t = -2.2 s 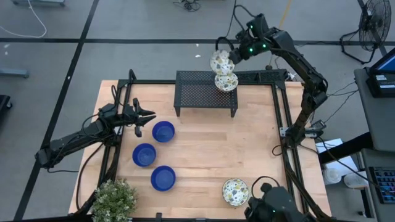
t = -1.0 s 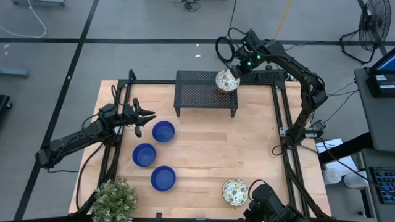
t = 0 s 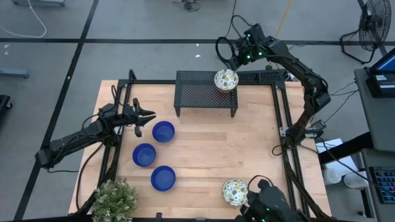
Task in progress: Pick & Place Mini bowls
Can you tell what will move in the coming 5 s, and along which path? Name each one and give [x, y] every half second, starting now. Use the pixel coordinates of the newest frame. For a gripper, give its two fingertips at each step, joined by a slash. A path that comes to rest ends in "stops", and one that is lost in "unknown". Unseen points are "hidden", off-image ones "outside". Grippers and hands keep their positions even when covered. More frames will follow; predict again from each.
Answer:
robot's right gripper: [229, 61]/[231, 60] [230, 70]/[231, 67] [228, 144]/[225, 135] [224, 176]/[222, 165] [230, 183]/[230, 173] [235, 185]/[236, 176] [234, 186]/[235, 177] [235, 185]/[236, 177] [233, 180]/[235, 172] stops

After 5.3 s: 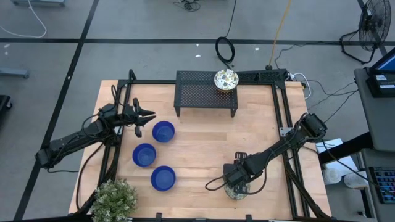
white speckled mini bowl: [237, 187] [237, 187] [237, 186] [237, 186] [237, 186] [237, 183] [231, 167] [220, 131] [213, 95] [210, 65] [223, 69]
robot's right gripper: [234, 180]/[235, 171] [234, 178]/[235, 173] [234, 177]/[235, 174] [234, 177]/[235, 174] [236, 178]/[236, 176] [235, 173]/[235, 173] [230, 157]/[230, 157] [217, 127]/[217, 127] [213, 75]/[213, 75] [216, 60]/[216, 60] [232, 66]/[232, 66]

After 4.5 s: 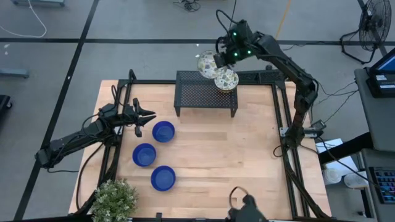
white speckled mini bowl: [210, 65] [223, 69] [225, 78] stops
robot's left gripper: [156, 113]/[156, 116] [156, 113]/[156, 116] [156, 113]/[156, 116] [156, 113]/[156, 116] [156, 113]/[156, 116] [156, 113]/[156, 116] [156, 113]/[156, 116] [154, 111]/[154, 113] [156, 110]/[156, 112] [155, 118]/[160, 122] [155, 122]/[160, 127]
robot's right gripper: [216, 60]/[216, 60] [232, 66]/[232, 66] [232, 75]/[233, 75] [231, 72]/[234, 72] [241, 60]/[244, 58] [238, 98]/[239, 96] [245, 113]/[245, 111] [245, 115]/[245, 115] stops

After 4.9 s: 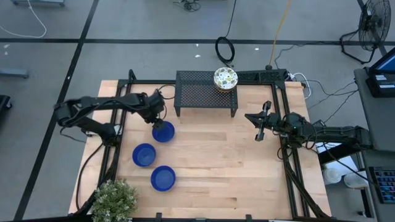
blue mini bowl: [164, 131] [163, 130] [163, 129] [163, 129] [163, 129] [163, 130] [163, 130] [164, 130] [164, 130] [165, 128] [168, 114]
robot's left gripper: [156, 122]/[161, 127] [157, 117]/[160, 124] [163, 115]/[164, 122] [163, 120]/[164, 128] [163, 119]/[164, 127] [163, 121]/[164, 126] [163, 123]/[164, 124] [164, 122]/[164, 124] [164, 123]/[164, 123] [166, 119]/[166, 119] [167, 106]/[168, 107]

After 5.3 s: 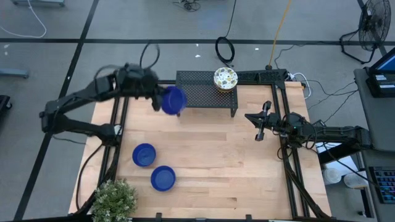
blue mini bowl: [173, 100] [183, 83] [188, 89] stops
blue mini bowl: [144, 155] [144, 155] [144, 155] [144, 155] [144, 155] [144, 155] [144, 155] [144, 155] [145, 154] [158, 145] [166, 140]
robot's left gripper: [170, 88]/[170, 89] [179, 76]/[179, 76] [183, 82]/[183, 82] [183, 82]/[184, 83] [175, 73]/[177, 77] [156, 99]/[158, 104] [151, 130]/[153, 134] [144, 140]/[146, 145] [145, 142]/[146, 147] [167, 131]/[168, 136] [169, 122]/[170, 127]

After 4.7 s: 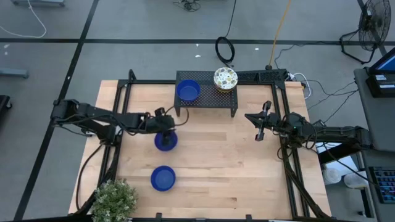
robot's left gripper: [176, 124]/[177, 129] [166, 128]/[166, 133] [162, 129]/[163, 134] [165, 129]/[166, 134] stops

